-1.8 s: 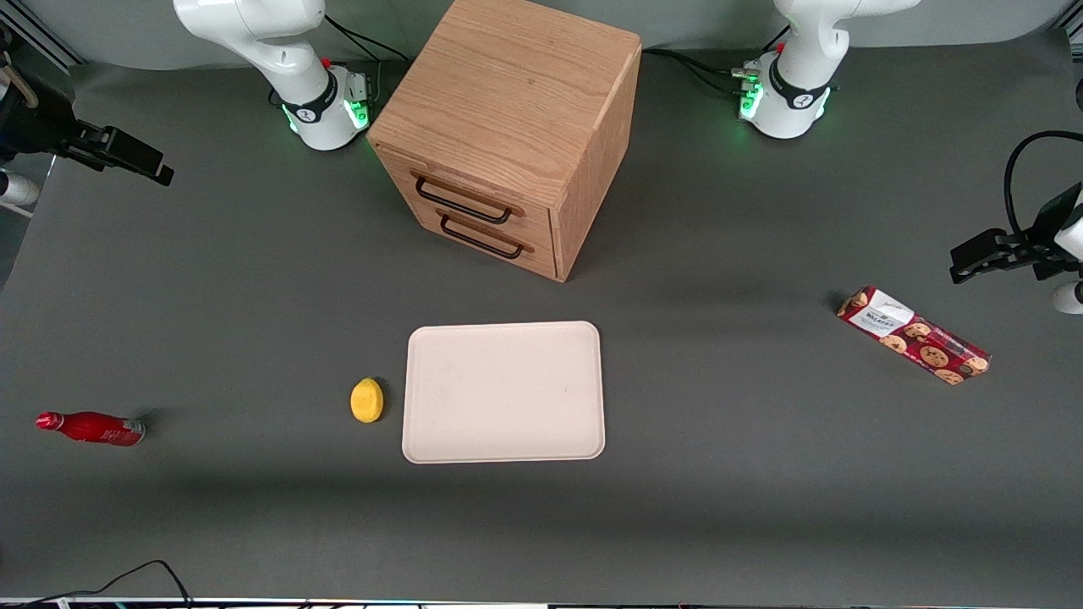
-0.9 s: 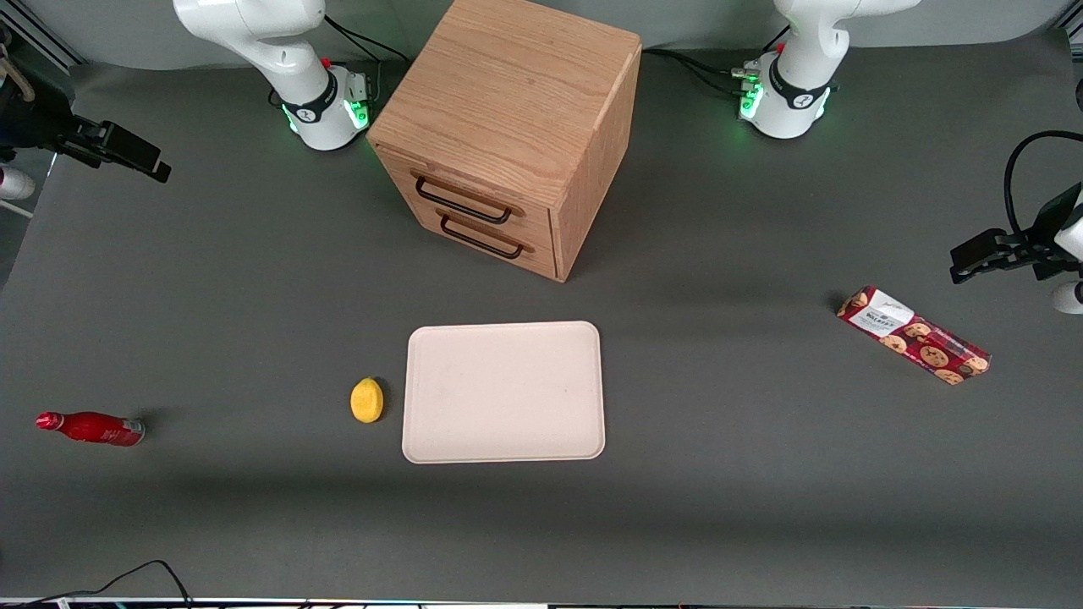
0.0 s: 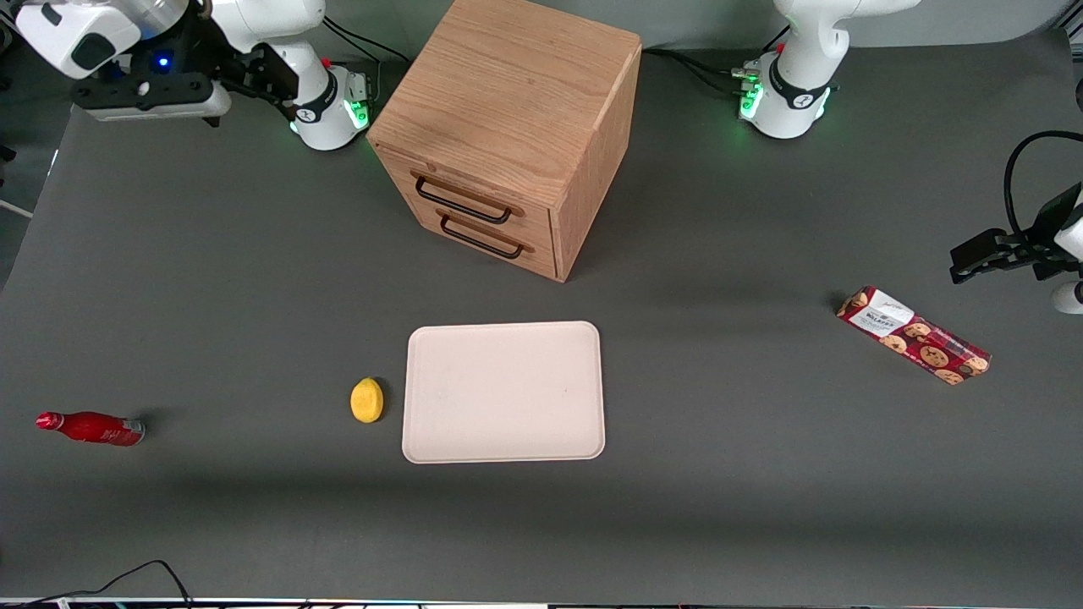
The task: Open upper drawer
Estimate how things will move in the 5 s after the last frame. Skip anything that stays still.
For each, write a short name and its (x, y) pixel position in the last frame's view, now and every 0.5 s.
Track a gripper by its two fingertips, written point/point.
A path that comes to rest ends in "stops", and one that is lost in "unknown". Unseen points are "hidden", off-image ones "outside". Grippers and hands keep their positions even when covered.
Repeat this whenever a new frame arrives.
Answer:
gripper: (222, 120)/(292, 115) (278, 109)/(339, 83) (332, 165)/(371, 115) (370, 208)/(403, 158) (405, 220)/(438, 175) (422, 227)/(454, 184) (424, 231)/(457, 190) (432, 234)/(464, 194) (431, 238)/(464, 199) (430, 242)/(463, 204) (427, 250)/(460, 211)

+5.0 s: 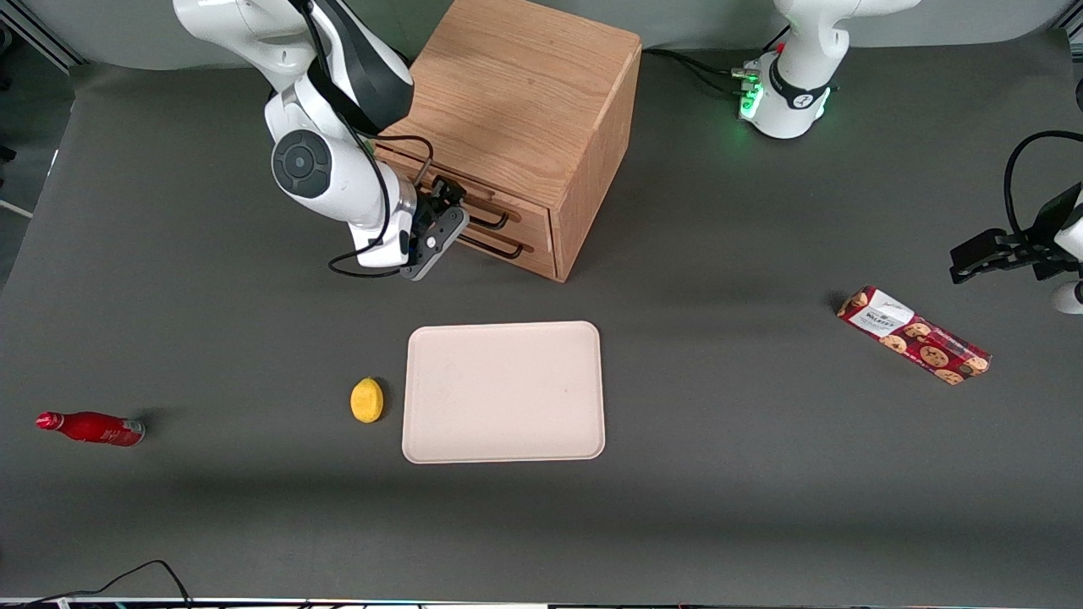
wooden upper drawer with black handle: (494, 144) (490, 152) (486, 159) (482, 167) (476, 178) (470, 191) (465, 201) (462, 206) (462, 208) (457, 216) (452, 226)
gripper: (428, 249)/(461, 210) (424, 259)/(458, 221) (418, 267)/(453, 230) (412, 277)/(447, 240) (405, 290)/(440, 254) (397, 302)/(432, 265) (382, 313)/(417, 276) (377, 319)/(412, 281) (379, 322)/(414, 284) (381, 332)/(416, 293) (376, 341)/(412, 301)

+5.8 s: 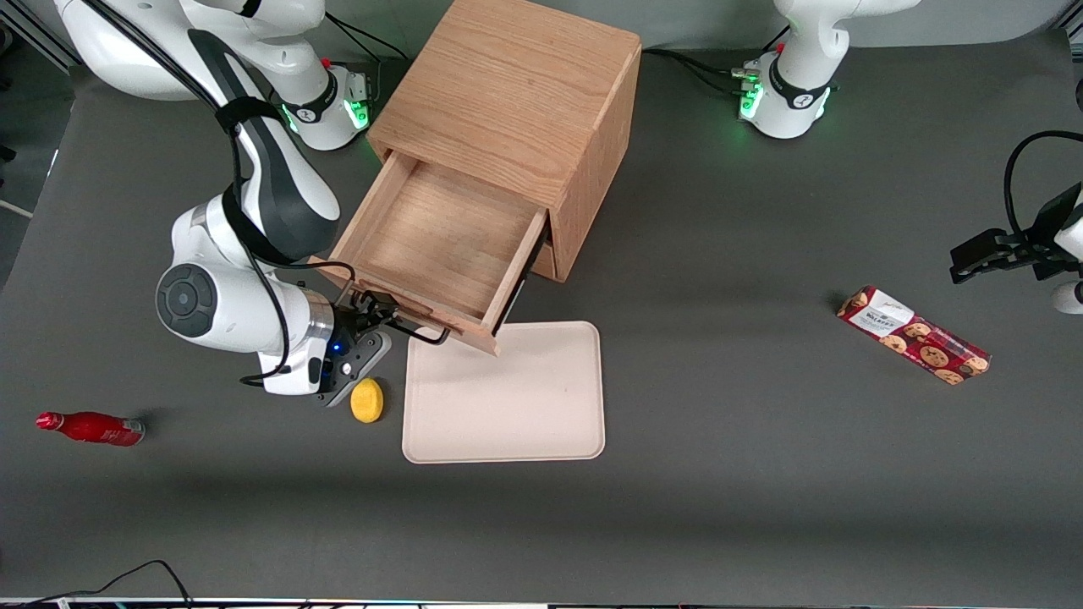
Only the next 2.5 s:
gripper: (360, 361)/(397, 322) (348, 371)/(386, 332) (346, 369)/(384, 329) (321, 352)/(365, 312) (209, 235)/(274, 219) (123, 115)/(186, 120)

